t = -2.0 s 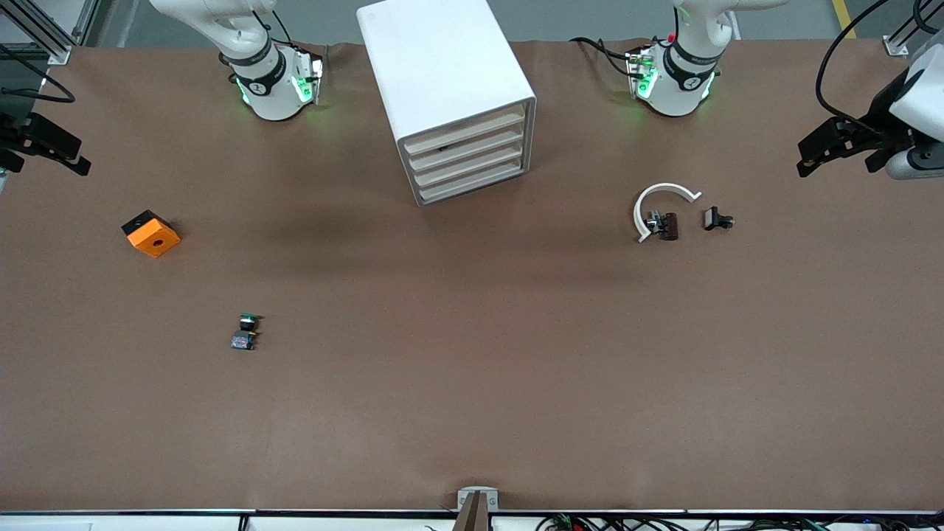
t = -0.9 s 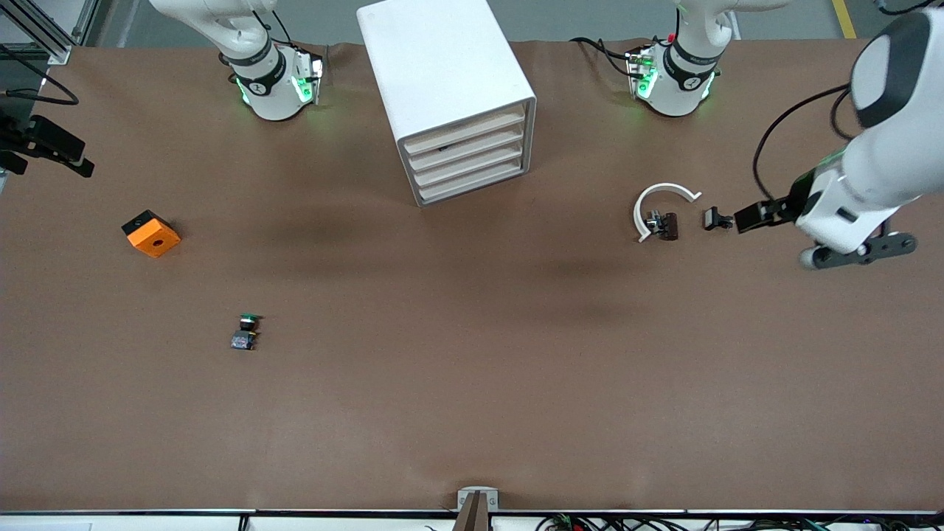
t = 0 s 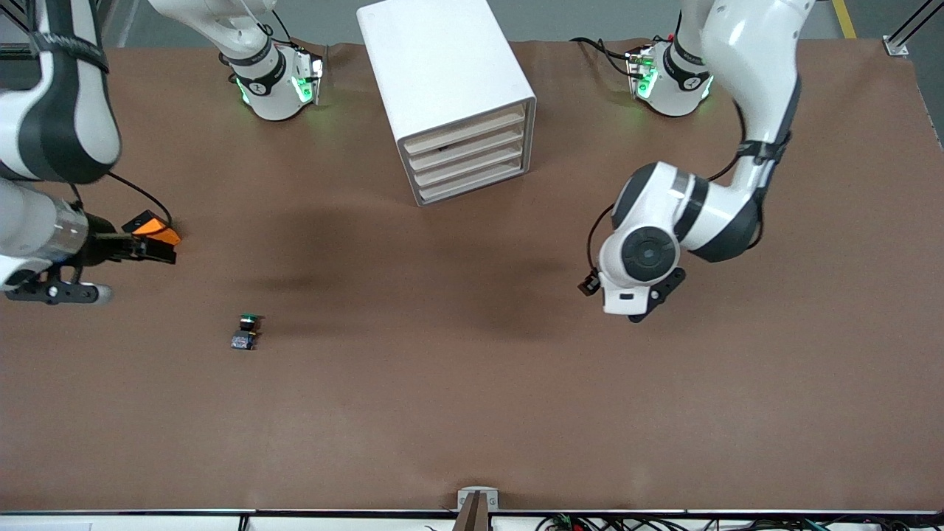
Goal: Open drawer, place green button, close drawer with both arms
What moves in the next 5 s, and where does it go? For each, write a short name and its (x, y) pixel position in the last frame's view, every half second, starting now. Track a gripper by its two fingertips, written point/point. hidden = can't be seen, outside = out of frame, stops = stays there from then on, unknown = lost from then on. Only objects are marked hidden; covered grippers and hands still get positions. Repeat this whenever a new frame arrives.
green push button: (246, 332) (246, 332) (246, 332) (246, 332) (246, 332) (246, 332) (246, 331) (244, 324) (255, 296) (328, 258) (400, 231)
white drawer: (466, 158) (466, 158) (466, 158) (466, 158) (466, 158) (466, 158) (467, 160) (470, 169) (476, 183) stops
robot's left gripper: (592, 280)/(623, 250) (534, 267)/(546, 229) (498, 234)/(496, 197) (477, 214)/(472, 180) (473, 187)/(468, 165) (471, 170)/(468, 159) (470, 170)/(469, 166) (475, 187)/(474, 183) (485, 211)/(484, 205) (488, 237)/(483, 209) (550, 287)/(552, 244)
robot's right gripper: (121, 256)/(171, 258) (163, 280)/(207, 283) (182, 302)/(224, 306) (197, 318)/(238, 321) (215, 330)/(253, 333) (222, 333)/(258, 336) (235, 335)/(252, 336) (236, 330)/(254, 331) (245, 298)/(264, 302) (315, 257)/(332, 267) (398, 210)/(412, 224)

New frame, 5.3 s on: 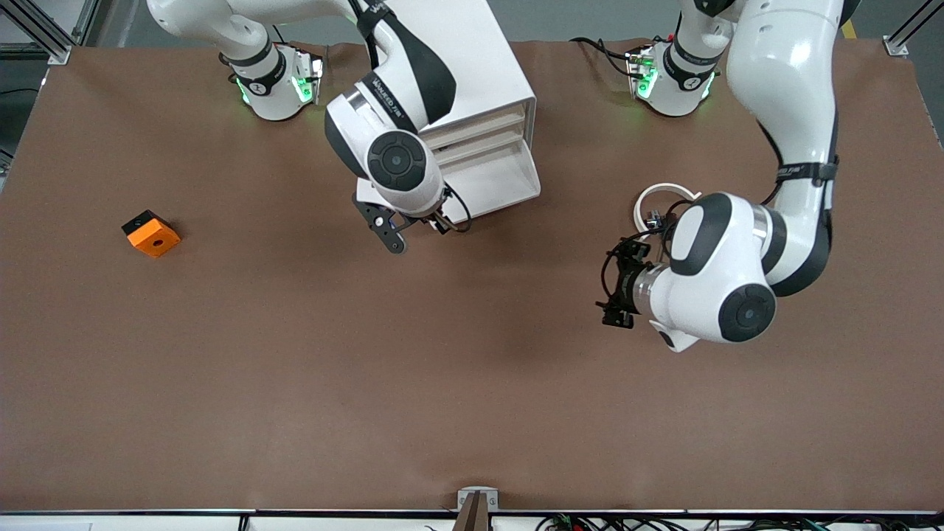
green push button: (438, 218) hidden hidden hidden hidden hidden hidden (476, 189) stops
robot's left gripper: (597, 301)/(607, 255) (667, 300)/(698, 259) (742, 263)/(793, 239) (782, 212)/(839, 198) (798, 190)/(856, 180) (802, 192)/(860, 181) (785, 199)/(844, 191) (770, 214)/(827, 205) (692, 255)/(741, 240) (607, 281)/(650, 262) (527, 266)/(567, 254)
robot's right gripper: (423, 199)/(435, 215) (459, 189)/(468, 206) (463, 189)/(472, 205) (468, 185)/(477, 200) (470, 183)/(478, 198) (468, 176)/(483, 201) (473, 167)/(493, 201) (459, 156)/(481, 195) (413, 130)/(438, 174) (298, 106)/(343, 140) (154, 128)/(209, 146)

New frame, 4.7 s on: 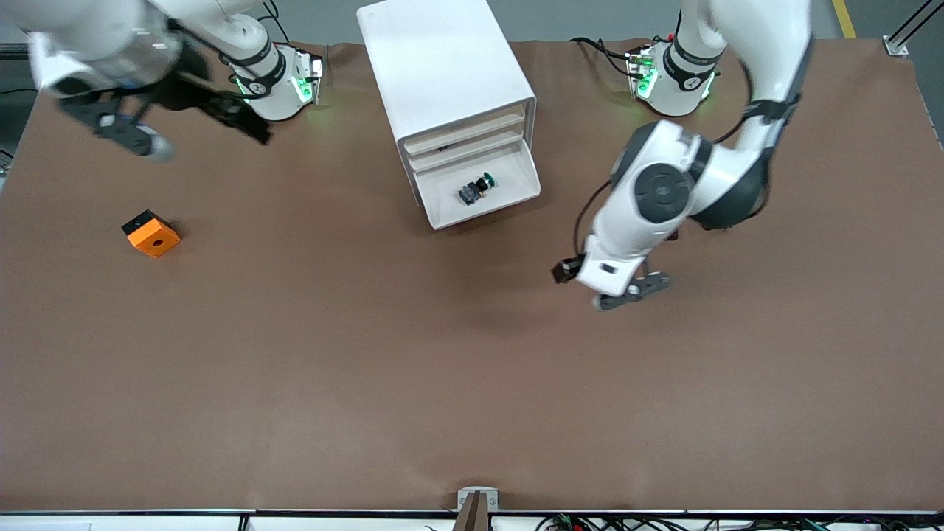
white drawer: (476, 184) (476, 184) (474, 179) (469, 169) (466, 159) stops
robot's left gripper: (566, 279)/(608, 263) (509, 254)/(548, 244) (481, 229)/(517, 217) (459, 202)/(494, 188) (448, 189)/(480, 171) (463, 225)/(494, 202) (547, 288)/(580, 259) (638, 302)/(677, 272) (728, 264)/(781, 243) (799, 198)/(866, 189) (814, 162)/(884, 157)
robot's right gripper: (218, 112)/(268, 138) (115, 143)/(172, 155) (66, 152)/(126, 155) (42, 157)/(104, 159) (20, 157)/(84, 159) (22, 162)/(85, 165) stops

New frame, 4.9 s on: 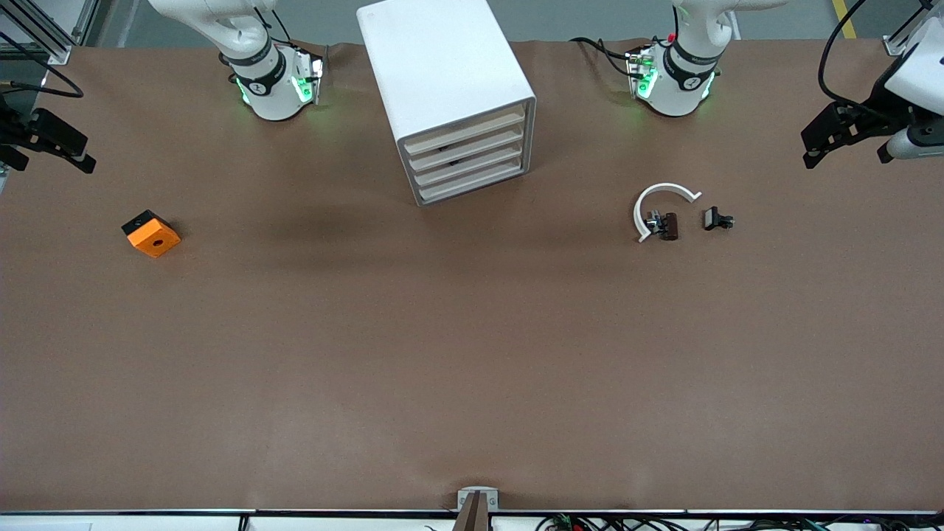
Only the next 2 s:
robot's left gripper: (809, 164)/(878, 159) (822, 164)/(892, 159) (807, 161)/(874, 157) (794, 164)/(858, 162) (797, 162)/(861, 160)

